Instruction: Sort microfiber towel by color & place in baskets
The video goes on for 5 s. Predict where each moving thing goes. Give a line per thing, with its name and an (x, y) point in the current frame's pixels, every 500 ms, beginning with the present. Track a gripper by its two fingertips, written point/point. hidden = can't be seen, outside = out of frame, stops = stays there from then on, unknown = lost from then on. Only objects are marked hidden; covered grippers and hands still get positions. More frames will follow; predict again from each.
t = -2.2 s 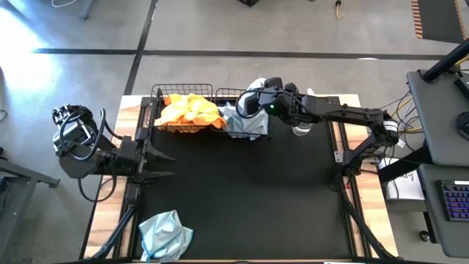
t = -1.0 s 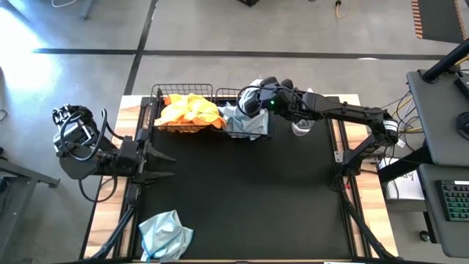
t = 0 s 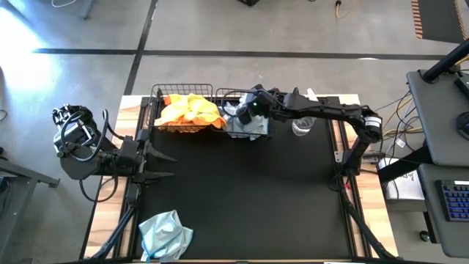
robot's left gripper: (176, 162)/(175, 174) (176, 162)/(174, 173) (172, 158)/(171, 169) (171, 180)/(171, 188) (172, 211)/(173, 220) (167, 222)/(170, 230) (161, 233)/(166, 241) (159, 238)/(164, 245) (159, 231)/(164, 238) (163, 232)/(167, 238) (165, 234)/(170, 240)
robot's right gripper: (249, 102)/(250, 102) (243, 109)/(249, 106) (234, 136)/(237, 132) (231, 168)/(233, 163) (235, 187)/(236, 182) (238, 196)/(239, 191) (238, 195)/(239, 190) (241, 195)/(242, 190) (245, 204)/(246, 198) stops

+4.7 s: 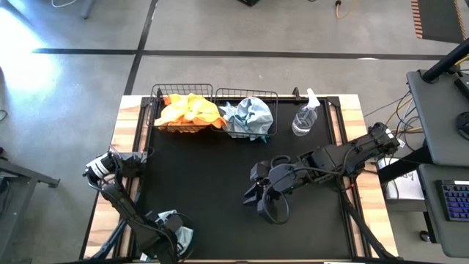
light blue microfiber towel: (165, 236) (166, 236) (167, 236) (172, 236) (179, 228) (191, 225) (201, 213) (210, 202) (215, 189) (203, 139) (191, 93)
robot's left gripper: (164, 233)/(169, 239) (166, 233)/(171, 239) (169, 236)/(170, 237) (170, 237)/(170, 237) (174, 228)/(174, 228) (187, 226)/(187, 226) (196, 214)/(196, 214) (204, 205)/(204, 206) (208, 190)/(208, 191) (191, 138)/(191, 138) (183, 90)/(183, 90)
robot's right gripper: (245, 204)/(246, 198) (245, 204)/(246, 198) (245, 204)/(246, 198) (245, 204)/(246, 198) (245, 204)/(246, 198) (245, 204)/(245, 198) (245, 204)/(246, 198) (244, 204)/(245, 198) (244, 204)/(245, 198) (244, 202)/(245, 196) (239, 188)/(241, 183)

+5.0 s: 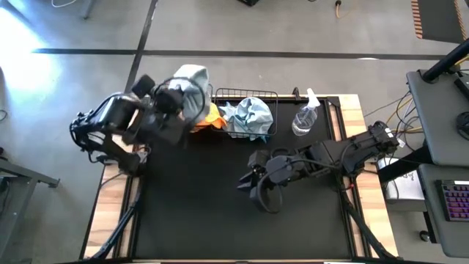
light blue microfiber towel: (191, 93) (205, 88) (220, 87) (236, 100) (240, 103) (238, 111) (239, 118) stops
robot's left gripper: (183, 90)/(183, 90) (194, 76)/(194, 76) (216, 74)/(216, 75) (228, 86)/(228, 87) (232, 85)/(233, 86) (233, 84)/(233, 85) (227, 84)/(230, 90) (218, 84)/(221, 91) (198, 100)/(199, 107) (203, 100)/(204, 107) (207, 138)/(207, 143)
robot's right gripper: (239, 188)/(241, 183) (236, 175)/(238, 170) (236, 175)/(238, 170) (238, 175)/(240, 170) (237, 173)/(240, 168) (237, 172)/(240, 167) (237, 171)/(240, 165) (237, 171)/(240, 165) (237, 171)/(239, 165) (237, 171)/(239, 165) (242, 179)/(243, 172)

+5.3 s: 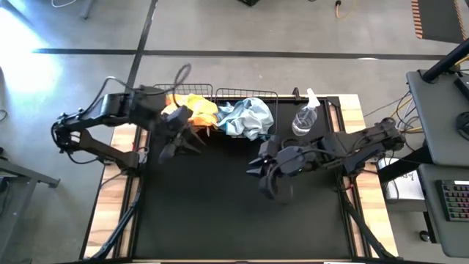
robot's left gripper: (205, 146)/(203, 153) (188, 147)/(185, 155) (183, 154)/(178, 161) (177, 158)/(171, 165) (174, 160)/(168, 166) (176, 161)/(170, 167) (176, 163)/(169, 169) stops
robot's right gripper: (248, 173)/(250, 166) (255, 164)/(257, 158) (257, 164)/(258, 157) (266, 161)/(268, 155) (266, 164)/(267, 159) (274, 163)/(275, 158) (283, 161)/(283, 156) (288, 160)/(288, 156) stops

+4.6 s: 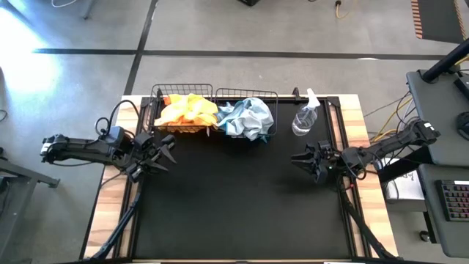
robot's left gripper: (175, 165)/(168, 171) (177, 166)/(170, 173) (180, 171)/(175, 177) (182, 174)/(177, 180) (185, 176)/(179, 182) (188, 177)/(183, 183) (181, 174)/(176, 180) (170, 170)/(164, 177) (160, 168)/(154, 174) stops
robot's right gripper: (290, 162)/(289, 159) (290, 162)/(289, 159) (290, 163)/(289, 159) (290, 163)/(289, 159) (290, 163)/(289, 159) (290, 163)/(289, 159) (291, 162)/(290, 158) (298, 157)/(296, 153) (302, 154)/(300, 151) stops

